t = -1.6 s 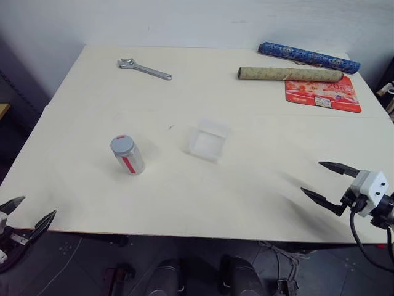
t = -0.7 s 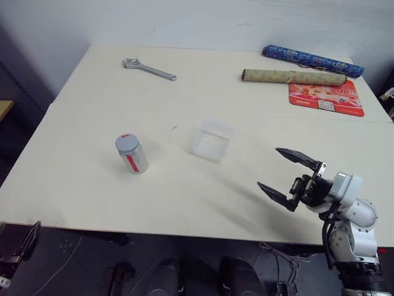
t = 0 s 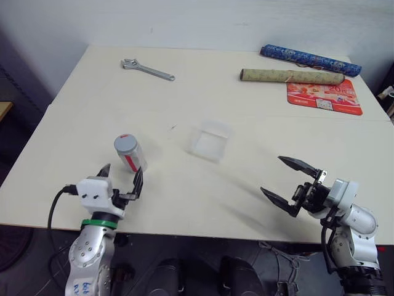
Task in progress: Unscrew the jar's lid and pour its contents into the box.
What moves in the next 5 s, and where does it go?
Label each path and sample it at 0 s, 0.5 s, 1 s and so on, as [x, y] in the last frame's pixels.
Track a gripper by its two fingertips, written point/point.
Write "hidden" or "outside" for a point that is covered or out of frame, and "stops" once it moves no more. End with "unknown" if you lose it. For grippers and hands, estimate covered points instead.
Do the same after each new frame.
silver jar with red stripe: [131, 155] [134, 154] [133, 148] [148, 147] [186, 161] [189, 159] [190, 158] [191, 159] [192, 169] [193, 165] [194, 156]
grey lid with red mark: [125, 144] [129, 141] [128, 135] [143, 131] [186, 143] [188, 142] [189, 141] [190, 143] [192, 155] [193, 151] [194, 140]
left gripper: [110, 163]/[141, 166] [118, 152]/[145, 153] [124, 139]/[146, 140] [149, 133]/[164, 147] [192, 144]/[201, 168] [195, 143]/[205, 166] [197, 142]/[207, 165] [197, 143]/[207, 166] [199, 154]/[207, 180] [199, 150]/[207, 176] [200, 141]/[209, 164]
right gripper: [278, 157]/[260, 187] [281, 159]/[261, 189] [280, 161]/[261, 190] [236, 142]/[221, 174] [181, 119]/[171, 151] [180, 125]/[174, 148] [183, 121]/[179, 141] [181, 128]/[178, 155] [179, 143]/[183, 172] [190, 134]/[194, 171] [188, 114]/[182, 153]

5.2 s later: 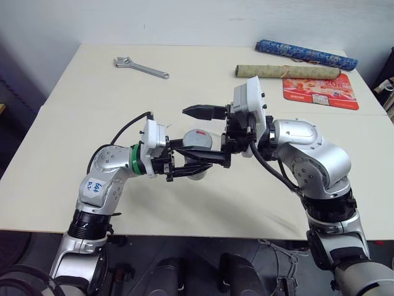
silver jar with red stripe: [197, 157] [197, 156] [196, 154] [197, 155] [197, 155] [197, 155] [197, 155] [197, 155] [176, 147] [162, 130] [168, 108]
grey lid with red mark: [198, 141] [197, 140] [196, 139] [197, 139] [198, 139] [198, 140] [198, 140] [198, 141] [267, 151] [305, 165] [313, 173]
left gripper: [203, 142]/[212, 165] [203, 141]/[212, 163] [201, 139]/[211, 162] [202, 140]/[212, 162] [203, 141]/[213, 163] [203, 141]/[213, 163] [203, 141]/[213, 163] [203, 141]/[214, 164] [182, 133]/[192, 153] [167, 119]/[178, 134] [173, 101]/[182, 115]
right gripper: [182, 111]/[174, 149] [191, 116]/[186, 151] [200, 120]/[196, 154] [190, 116]/[184, 151] [183, 114]/[176, 150] [186, 117]/[181, 153] [182, 117]/[180, 154] [180, 126]/[179, 152] [258, 137]/[249, 153] [305, 145]/[288, 157] [299, 140]/[278, 160]

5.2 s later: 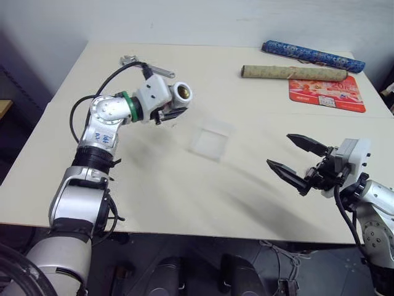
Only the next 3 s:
silver jar with red stripe: [174, 99] [188, 99] [199, 99] [194, 102] [147, 123] [100, 144] [70, 157]
left gripper: [179, 93]/[188, 108] [195, 96]/[203, 106] [209, 101]/[216, 104] [205, 104]/[211, 102] [152, 126]/[166, 125] [99, 147]/[121, 148] [58, 165]/[86, 167]
right gripper: [287, 135]/[267, 160] [283, 144]/[262, 166] [279, 150]/[259, 170] [277, 154]/[256, 174] [272, 158]/[255, 183] [268, 163]/[253, 193] [275, 171]/[259, 202]

